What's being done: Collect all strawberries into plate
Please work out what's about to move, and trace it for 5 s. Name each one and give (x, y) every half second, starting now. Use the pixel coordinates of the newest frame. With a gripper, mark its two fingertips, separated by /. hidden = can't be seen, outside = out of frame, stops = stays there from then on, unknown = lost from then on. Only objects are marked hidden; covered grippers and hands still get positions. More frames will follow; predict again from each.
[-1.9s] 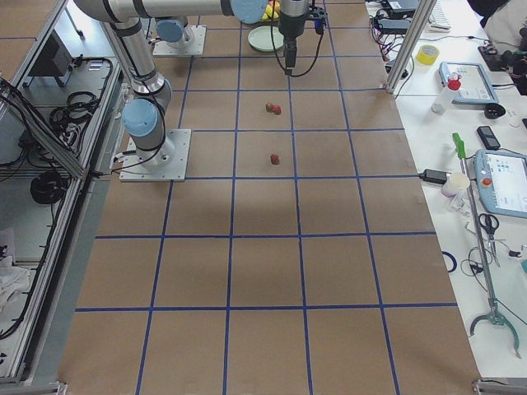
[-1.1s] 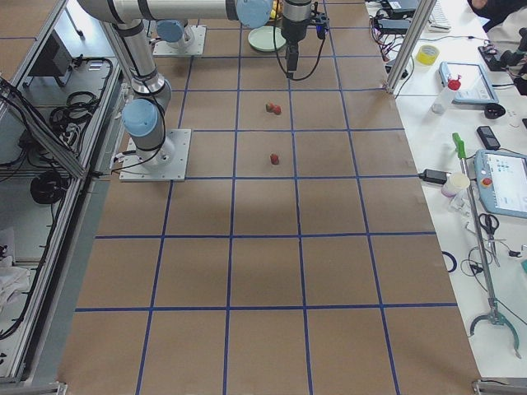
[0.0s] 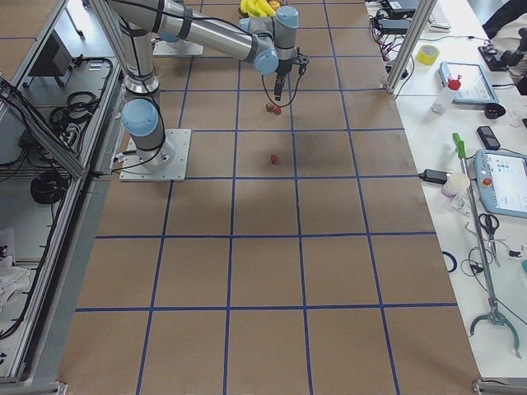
red strawberry: (269, 107) (269, 107) (269, 108) (270, 108) (271, 106) (273, 89) (273, 77) (271, 74) stops
robot's right gripper: (279, 91)/(275, 104) (272, 99)/(268, 111) (272, 104)/(269, 114) (272, 106)/(270, 111) (274, 99)/(272, 104) (275, 85)/(273, 90) (276, 69)/(275, 74) (272, 68)/(271, 73) (271, 68)/(269, 75) (283, 66)/(279, 79) (292, 91)/(288, 104)

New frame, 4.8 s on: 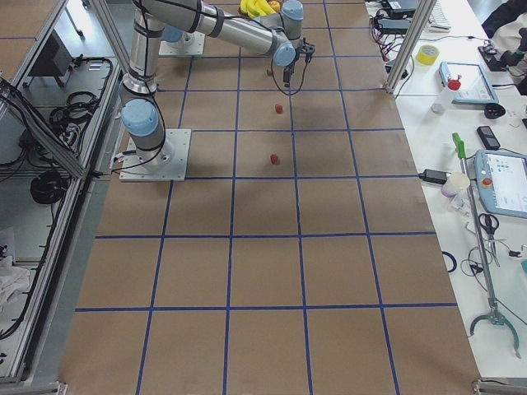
red strawberry: (278, 109) (278, 109) (278, 110) (278, 101) (279, 85) (276, 78) (271, 78) (271, 78) hidden hidden hidden
robot's right gripper: (292, 78)/(288, 91) (285, 102)/(281, 115) (280, 103)/(277, 115) (280, 106)/(278, 112) (285, 84)/(284, 89) (276, 75)/(275, 80) (273, 72)/(271, 80) (281, 67)/(277, 82) (292, 84)/(291, 99) (293, 116)/(296, 132) (279, 142)/(284, 159)

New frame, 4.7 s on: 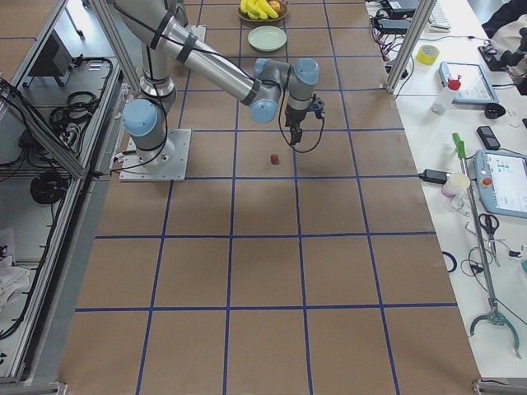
red strawberry: (274, 159) (274, 159) (274, 159) (277, 154) (281, 143) (285, 108) (287, 79) (281, 74) (277, 71) stops
robot's right gripper: (288, 128)/(292, 145) (277, 146)/(282, 162) (275, 150)/(280, 163) (275, 157)/(278, 162) (286, 140)/(287, 146) (295, 95)/(295, 101) (290, 69)/(289, 74) (283, 64)/(283, 69) (279, 68)/(279, 74) (279, 69)/(279, 75) (280, 62)/(280, 77)

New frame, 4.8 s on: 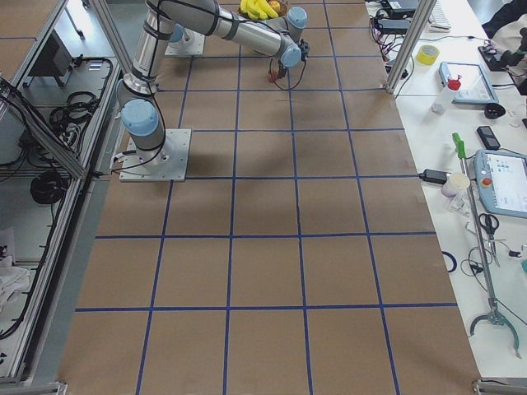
robot's left gripper: outside outside outside outside/(278, 6) (279, 20)/(280, 29) (278, 40)/(278, 48) (278, 56)/(274, 64) (279, 65)/(273, 71) (277, 71)/(272, 76) (274, 75)/(273, 76) (277, 72)/(277, 72)
robot's right gripper: (279, 65)/(279, 77) (283, 55)/(283, 70) (288, 49)/(290, 65) (289, 50)/(291, 65) (285, 45)/(286, 60) (278, 42)/(279, 57) (281, 37)/(282, 52) (286, 36)/(288, 50) stops

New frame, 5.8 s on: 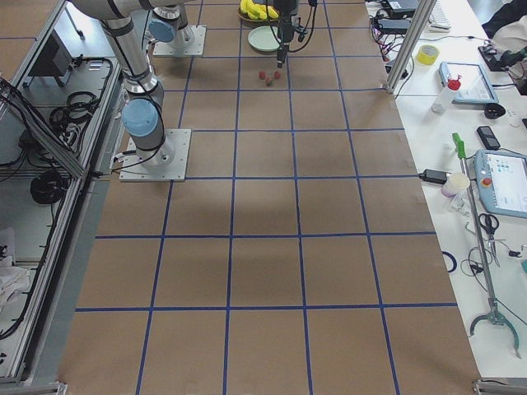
red strawberry: (277, 75) (277, 75) (277, 75) (278, 74) (278, 74) (288, 58) (282, 43) (272, 28) (265, 30) (258, 34) (256, 35)
robot's left gripper: (283, 64)/(281, 69) (281, 63)/(286, 71) (278, 68)/(286, 75) (276, 74)/(280, 78) (277, 75)/(280, 78) (286, 63)/(289, 65) (289, 35)/(290, 39) (272, 26)/(273, 29) (269, 31)/(269, 34) (270, 26)/(272, 34) (274, 30)/(275, 40)

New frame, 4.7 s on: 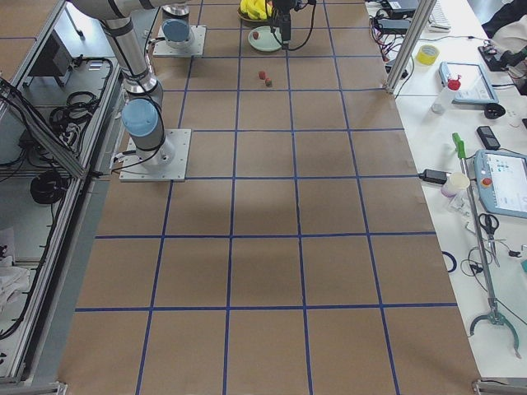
red strawberry: (262, 75) (262, 75) (262, 75) (262, 75) (262, 75) (262, 75) (262, 75) (268, 66) (266, 55) (263, 43) (260, 32)
robot's left gripper: (271, 25)/(273, 34) (274, 35)/(276, 45) (271, 48)/(271, 57) (270, 62)/(268, 71) (267, 67)/(264, 77) (264, 70)/(261, 79) (263, 74)/(262, 78) (270, 66)/(269, 70) (278, 41)/(278, 45) (272, 30)/(272, 34) (269, 26)/(270, 34)

